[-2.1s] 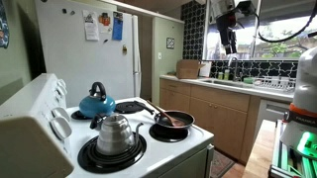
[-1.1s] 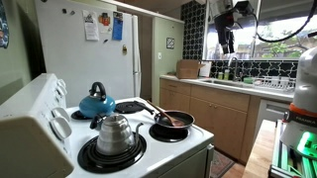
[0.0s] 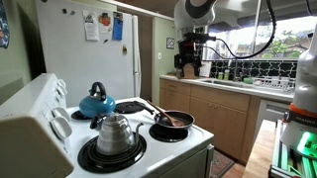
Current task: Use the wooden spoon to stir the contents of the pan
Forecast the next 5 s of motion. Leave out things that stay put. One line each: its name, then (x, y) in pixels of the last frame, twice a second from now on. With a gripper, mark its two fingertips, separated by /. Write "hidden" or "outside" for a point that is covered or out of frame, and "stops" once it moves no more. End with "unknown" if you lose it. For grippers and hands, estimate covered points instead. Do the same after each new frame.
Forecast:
gripper: (197, 76)/(184, 77) (191, 80)/(177, 81) (191, 82)/(178, 84) (184, 95)/(172, 97) (177, 103)/(165, 105) (176, 103)/(164, 106) (173, 105)/(162, 108) (173, 108)/(161, 112) (170, 111)/(162, 114) (170, 112)/(162, 115) (168, 115)/(163, 116)

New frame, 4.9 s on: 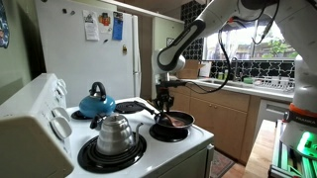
wooden spoon: (169, 116) (169, 116) (169, 115) (172, 111) (175, 111) (179, 110) (181, 108) (176, 107) (171, 108) (168, 109) (166, 111)
gripper: (168, 115)/(163, 116) (167, 116)/(164, 117) (166, 114)/(164, 115) (169, 108)/(167, 109) (172, 105)/(170, 106) (180, 102)/(177, 103) (182, 100)/(179, 101) (177, 100)/(175, 101) (172, 102)/(169, 102) (167, 106)/(164, 106) (165, 109)/(163, 110)

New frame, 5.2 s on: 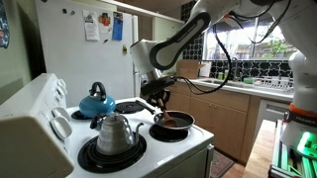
wooden spoon: (165, 112) (161, 113) (158, 114) (156, 114) (156, 114) (158, 113) (161, 113) (164, 113) (168, 114) (173, 113) (179, 110)
gripper: (165, 109)/(162, 110) (161, 108)/(159, 110) (158, 109)/(155, 110) (156, 109)/(153, 110) (155, 109)/(152, 110) (157, 108)/(154, 110) (163, 107)/(160, 108) (163, 108)/(160, 109) (168, 109)/(166, 111) (174, 107)/(172, 108) (181, 102)/(178, 104)

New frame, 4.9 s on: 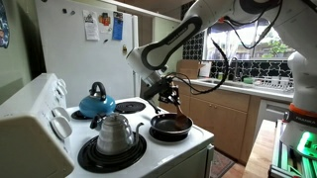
wooden spoon: (178, 110) (182, 105) (177, 106) (169, 107) (162, 110) (160, 112) (162, 114) (166, 113) (169, 111) (170, 108) (166, 108)
gripper: (179, 103)/(177, 105) (183, 98)/(181, 99) (178, 101)/(176, 102) (171, 101)/(169, 102) (164, 104)/(161, 105) (160, 108)/(158, 110) (163, 110)/(161, 112) (166, 109)/(164, 111) (169, 107)/(167, 109) (171, 102)/(169, 104) (164, 102)/(162, 103)

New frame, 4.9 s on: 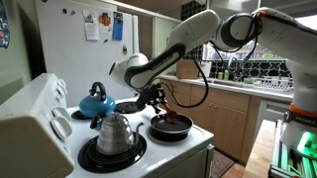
wooden spoon: (167, 108) (161, 109) (158, 111) (157, 112) (157, 111) (157, 111) (159, 114) (159, 116) (160, 115) (162, 115) (166, 115)
black frying pan: (169, 124) (171, 122) (172, 120) (173, 119) (173, 118) (174, 119) (175, 121) (176, 122) (178, 124) stops
gripper: (166, 102)/(164, 103) (160, 103)/(158, 105) (156, 107)/(154, 109) (155, 108)/(153, 110) (154, 108)/(152, 110) (155, 108)/(153, 110) (157, 112)/(155, 114) (159, 113)/(156, 115) (160, 112)/(158, 113) (162, 110)/(160, 111) (166, 110)/(164, 112)

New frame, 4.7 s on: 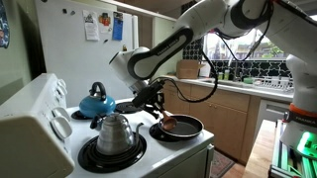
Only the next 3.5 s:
wooden spoon: (163, 114) (169, 116) (175, 118) (179, 122) stops
gripper: (164, 110)/(161, 111) (169, 112)/(166, 114) (174, 113)/(171, 116) (178, 110)/(170, 117) (176, 103)/(163, 114) (167, 99)/(153, 109) (162, 103)/(151, 112) (162, 104)/(151, 113)

